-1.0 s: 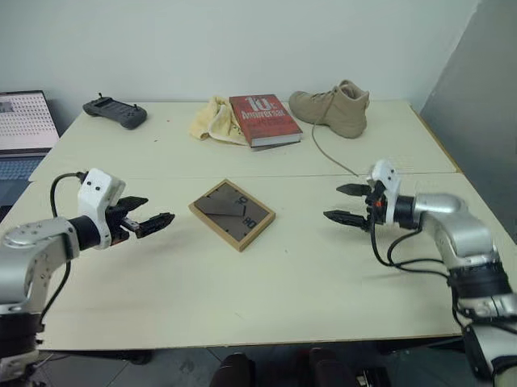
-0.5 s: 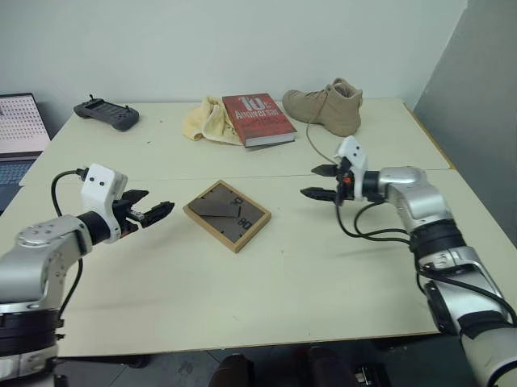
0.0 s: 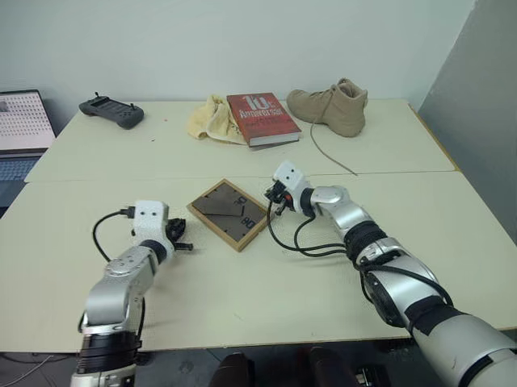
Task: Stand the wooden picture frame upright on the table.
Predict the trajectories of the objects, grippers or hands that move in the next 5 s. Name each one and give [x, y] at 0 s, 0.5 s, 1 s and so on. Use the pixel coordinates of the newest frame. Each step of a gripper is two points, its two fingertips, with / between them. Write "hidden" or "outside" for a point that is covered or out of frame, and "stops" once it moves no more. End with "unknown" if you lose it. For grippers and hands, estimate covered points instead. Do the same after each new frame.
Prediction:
wooden picture frame: [230, 214] [247, 221] [269, 229] [270, 231] [262, 238] [265, 240] [265, 240] [264, 241] [246, 248] [246, 244] [242, 183]
left gripper: [186, 223]/[182, 220] [215, 235]/[211, 233] [244, 249]/[241, 247] [227, 240]/[224, 239] [233, 245]/[230, 243] [224, 264]/[221, 262] [222, 256]/[217, 263] [245, 256]/[238, 268] [257, 255]/[249, 264] [249, 262]/[244, 267] [247, 208]/[242, 214]
right gripper: [270, 208]/[266, 196] [278, 225]/[276, 216] [290, 242]/[292, 238] [305, 210]/[308, 208] [287, 229]/[289, 226] [300, 232]/[302, 230] [297, 226]/[299, 224] [287, 231]/[289, 228] [275, 231]/[277, 228] [293, 206]/[296, 203] [260, 178]/[271, 161]

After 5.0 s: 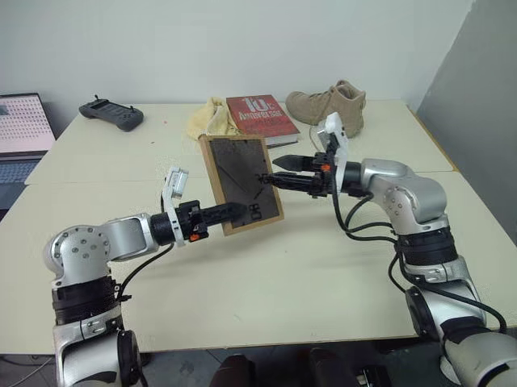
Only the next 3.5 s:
wooden picture frame: [242, 183] [244, 177] [245, 192] [262, 196] [265, 206] [279, 190] [256, 172] [251, 187]
left gripper: [247, 208]/[242, 214] [248, 205]/[243, 210] [246, 217]/[241, 222] [256, 218]/[250, 224] [259, 231]/[253, 235] [238, 205]/[230, 214] [231, 235]/[200, 218] [231, 240]/[198, 226]
right gripper: [260, 178]/[271, 161] [231, 180]/[247, 151] [287, 204]/[292, 172] [292, 193]/[291, 161] [284, 187]/[275, 173] [300, 185]/[291, 168] [258, 204]/[265, 198] [257, 218]/[263, 209]

